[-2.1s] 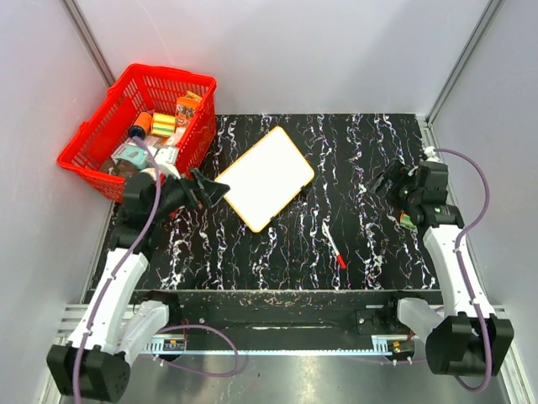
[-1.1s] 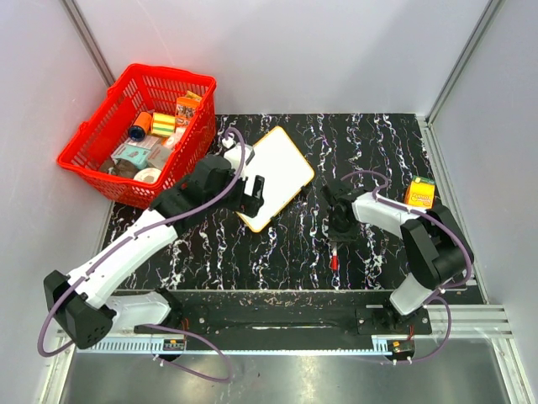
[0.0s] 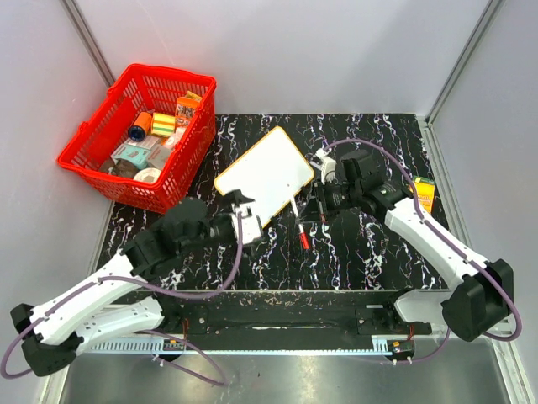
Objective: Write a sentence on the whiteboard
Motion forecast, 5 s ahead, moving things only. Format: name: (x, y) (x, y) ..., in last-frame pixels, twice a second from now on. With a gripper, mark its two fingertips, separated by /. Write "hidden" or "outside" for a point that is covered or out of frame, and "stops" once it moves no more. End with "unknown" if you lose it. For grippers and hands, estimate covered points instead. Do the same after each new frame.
white marker with red cap: (299, 223) (295, 232) (294, 238) (297, 239) (289, 248) (284, 251) (291, 241) (303, 225) (307, 218) stops
robot's left gripper: (255, 201)/(264, 236) (288, 208)/(283, 240) (293, 211)/(287, 234) (289, 226)/(289, 227) (283, 229)/(282, 231) (278, 255)/(278, 258) (289, 242)/(288, 244) (295, 235)/(294, 237) (298, 229)/(298, 231) (296, 222)/(296, 239) (285, 235)/(285, 237)
robot's right gripper: (298, 221)/(298, 221) (290, 232)/(290, 232) (290, 233)/(290, 233) (291, 235)/(291, 235) (290, 208)/(308, 204) (306, 199)/(326, 190) (299, 226)/(308, 211) (300, 229)/(305, 217) (300, 222)/(302, 219) (301, 216)/(302, 215) (306, 211)/(308, 210)

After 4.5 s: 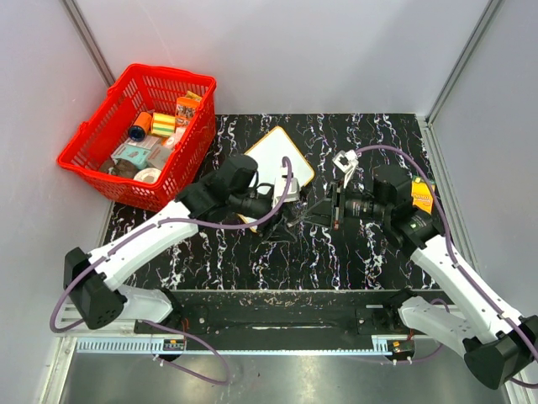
white marker with red cap: (309, 215) (307, 215) (305, 215) (306, 215) (307, 211) (307, 212) (304, 216) (317, 222) (332, 228) (332, 230) (322, 221)
robot's left gripper: (297, 222)/(297, 238) (285, 234)/(285, 238) (287, 235)/(287, 236) (286, 234)/(287, 235) (289, 230)/(289, 232) (289, 230)/(289, 232) (286, 215)/(291, 244) (241, 205)/(265, 220) (227, 241)/(251, 242) (229, 239)/(252, 238) (225, 232)/(248, 227)
robot's right gripper: (301, 217)/(302, 216) (306, 211)/(308, 210) (302, 217)/(312, 208) (299, 211)/(303, 207) (301, 216)/(306, 207) (300, 211)/(302, 208) (301, 211)/(302, 210) (318, 212)/(319, 211) (331, 225)/(333, 224) (328, 226)/(331, 226) (318, 217)/(321, 216)

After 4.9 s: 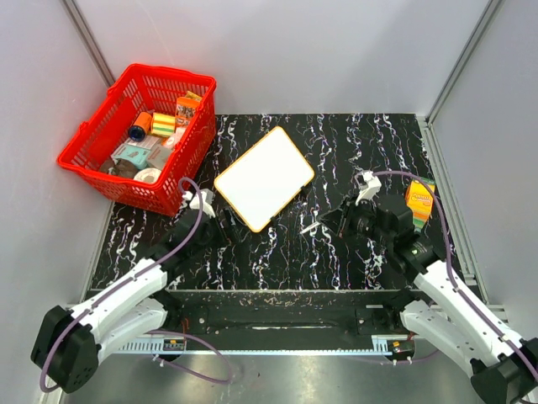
whiteboard with yellow frame: (265, 179) (265, 179) (266, 178) (270, 176) (277, 183) (290, 196) (304, 210) (316, 226) (311, 230) stops
white marker with red cap: (322, 221) (323, 217) (325, 214) (326, 214) stops
robot's left gripper: (225, 232)/(248, 228) (227, 224)/(247, 218) (244, 210)/(252, 209) (257, 207)/(258, 207) (258, 213)/(258, 213) (271, 230)/(271, 230) (276, 234)/(276, 234) (288, 252)/(288, 252) (278, 259)/(283, 263) (266, 241)/(280, 252) (251, 231)/(267, 240)
robot's right gripper: (319, 218)/(321, 217) (322, 210)/(324, 210) (323, 210)/(325, 209) (324, 211)/(326, 210) stops

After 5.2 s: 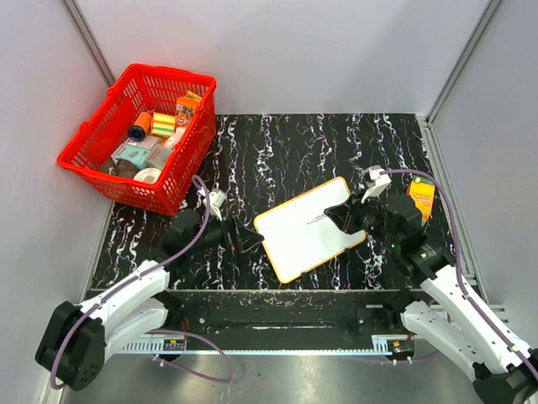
white marker with red cap: (329, 215) (329, 212) (322, 212) (319, 214) (315, 214) (306, 207) (306, 204) (302, 207) stops
robot's left gripper: (247, 230)/(263, 236) (249, 231)/(263, 236) (264, 229)/(269, 232) (271, 226)/(272, 226) (272, 222)/(273, 222) (272, 222)/(272, 222) (266, 227)/(270, 231) (266, 221)/(267, 223) stops
robot's right gripper: (326, 210)/(328, 209) (325, 208)/(328, 207) (319, 208)/(322, 207) (315, 211)/(317, 210) (309, 211)/(311, 210) (297, 204)/(299, 203) (297, 203)/(299, 201) (294, 203)/(297, 201) (288, 210)/(290, 208) stops

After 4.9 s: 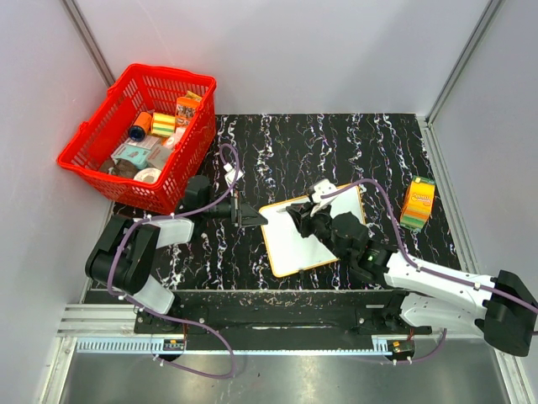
white marker with red cap: (300, 207) (301, 207) (302, 208) (299, 210) (303, 213) (305, 217) (302, 211) (301, 208) (301, 209) (302, 211) (304, 212)
robot's right gripper: (288, 206)/(291, 205) (292, 205)/(295, 203) (291, 206)/(294, 205) (289, 209)/(292, 207) (292, 212)/(295, 210) (295, 217)/(298, 215) (293, 209)/(296, 208) (292, 205)/(295, 204) (291, 206)/(293, 205) (293, 210)/(296, 208) (297, 212)/(300, 210)

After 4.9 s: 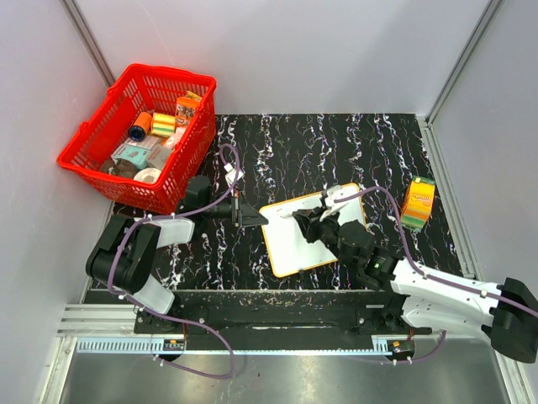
white marker with red cap: (304, 213) (302, 211) (298, 210) (292, 209) (288, 208) (288, 208) (289, 209) (291, 211) (292, 211) (293, 213) (295, 217)
robot's left gripper: (268, 220)/(268, 220) (267, 221)/(267, 221) (256, 224)/(256, 224) stops
robot's right gripper: (295, 212)/(298, 210) (296, 207)/(298, 206) (289, 208)/(291, 206) (281, 208)/(284, 206) (276, 207)/(279, 206) (278, 206)/(281, 205) (278, 207)/(281, 205) (282, 211)/(284, 209) (282, 210)/(285, 208) (283, 211)/(285, 210) (285, 215)/(287, 214)

